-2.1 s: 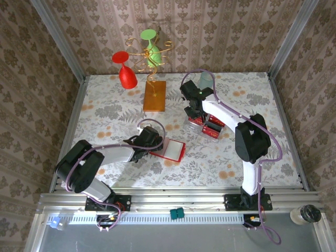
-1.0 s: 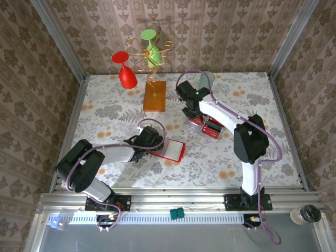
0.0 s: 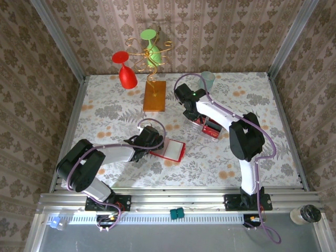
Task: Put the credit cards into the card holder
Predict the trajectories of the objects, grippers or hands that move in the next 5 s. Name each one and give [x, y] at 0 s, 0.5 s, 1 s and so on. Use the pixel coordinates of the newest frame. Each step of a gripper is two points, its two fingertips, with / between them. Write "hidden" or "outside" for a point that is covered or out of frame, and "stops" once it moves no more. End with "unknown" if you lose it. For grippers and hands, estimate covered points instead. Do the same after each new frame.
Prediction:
red VIP credit card: [196, 120] [196, 120] hidden hidden hidden [193, 132] [198, 131] [195, 131] [190, 132] [186, 138] [183, 142]
red card holder wallet: [168, 149] [168, 149] [168, 149] [168, 149] [168, 149] [168, 149] [169, 149] [173, 150] stops
robot's left gripper: [144, 141]/[160, 140] [145, 141]/[160, 139] [145, 141]/[160, 139] [145, 141]/[160, 139] [145, 142]/[160, 140] [149, 141]/[165, 141] [152, 145]/[168, 146] [158, 150]/[174, 152] [154, 145]/[171, 145] [147, 143]/[164, 144] [147, 146]/[164, 148]
robot's right gripper: [196, 115]/[200, 111] [196, 116]/[200, 112] [197, 117]/[199, 116] [195, 116]/[196, 116] [191, 113]/[191, 113] [194, 130]/[194, 130] [199, 130]/[199, 130] [198, 130]/[198, 130] [192, 131]/[192, 131] [187, 138]/[187, 138] [185, 141]/[185, 141]

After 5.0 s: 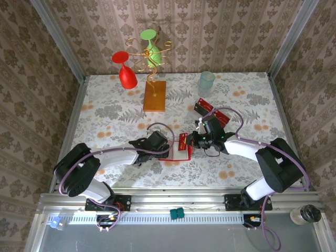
red VIP credit card: [183, 142] [182, 142] [177, 145] [175, 145] [176, 147] [176, 148] [177, 148] [177, 147] [176, 149] stops
robot's right gripper: [185, 141]/[185, 141] [184, 142]/[184, 142] [180, 145]/[180, 145] [178, 145]/[178, 145] [178, 147]/[179, 147] [179, 147]/[179, 147] [180, 147]/[180, 147] [180, 147]/[181, 147] [179, 148]/[179, 148] stops

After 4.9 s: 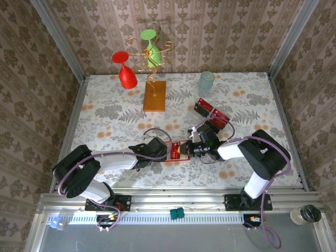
red VIP credit card: [175, 151] [175, 151] [175, 151] [175, 151] [174, 151] [174, 151] [172, 151] [169, 151] [168, 151] [167, 151] [165, 150]
robot's left gripper: [145, 151]/[162, 151] [145, 151]/[162, 151] [145, 151]/[162, 151] [145, 151]/[162, 151] [145, 151]/[162, 151] [145, 151]/[162, 151] [145, 151]/[162, 151] [145, 150]/[162, 150] [138, 151]/[156, 150] stops
robot's right gripper: [178, 151]/[179, 151] [177, 151]/[177, 151] [177, 151]/[178, 151] [178, 151]/[178, 151] [177, 151]/[177, 151] [176, 151]/[180, 152] [176, 150]/[177, 150] [171, 153]/[171, 153] [172, 150]/[172, 150] [171, 148]/[172, 148] [167, 148]/[167, 148]

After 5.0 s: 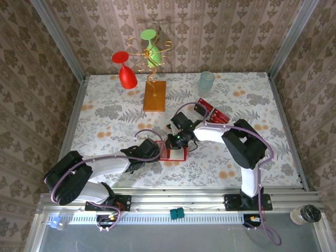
robot's left gripper: [137, 152]/[155, 151] [134, 152]/[152, 150] [133, 153]/[150, 151] [133, 153]/[150, 151] [133, 153]/[150, 151] [133, 153]/[150, 151] [133, 153]/[150, 151] [133, 153]/[150, 151] [135, 152]/[152, 150] [145, 142]/[163, 140] [152, 146]/[170, 144]
robot's right gripper: [167, 148]/[167, 148] [169, 146]/[169, 146] [170, 150]/[170, 150] [167, 151]/[167, 151] [166, 150]/[167, 150] [168, 147]/[168, 147] [168, 149]/[168, 149] [167, 149]/[167, 149] [162, 137]/[173, 137] [175, 116]/[192, 123] [185, 103]/[200, 115]

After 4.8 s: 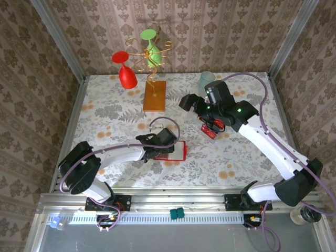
robot's left gripper: [151, 144]/[168, 143] [152, 146]/[169, 145] [152, 145]/[169, 143] [151, 145]/[169, 143] [146, 145]/[164, 143] [145, 143]/[163, 141] [148, 146]/[166, 146] [151, 147]/[168, 147] [151, 149]/[169, 149] [153, 149]/[170, 150] [153, 151]/[168, 152]
robot's right gripper: [182, 105]/[198, 116] [186, 101]/[200, 114] [184, 99]/[193, 115] [181, 95]/[189, 112] [181, 110]/[193, 121] [183, 137]/[185, 138] [179, 147]/[179, 147] [180, 145]/[181, 145] [176, 144]/[176, 144] stops

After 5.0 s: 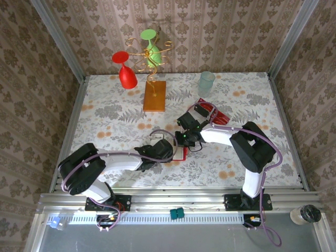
robot's left gripper: [153, 151]/[168, 152] [153, 151]/[168, 152] [151, 151]/[168, 151] [152, 151]/[169, 151] [153, 151]/[170, 152] [152, 152]/[168, 153] [152, 152]/[167, 153] [152, 152]/[167, 153] [152, 152]/[167, 153] [147, 147]/[164, 146] [133, 148]/[150, 146]
robot's right gripper: [176, 144]/[176, 144] [176, 140]/[181, 141] [179, 141]/[179, 141] [178, 144]/[178, 144] [176, 144]/[176, 144] [175, 144]/[175, 144] [172, 140]/[178, 141] [173, 142]/[180, 143] [172, 142]/[179, 144] [164, 141]/[171, 143] [157, 144]/[164, 145]

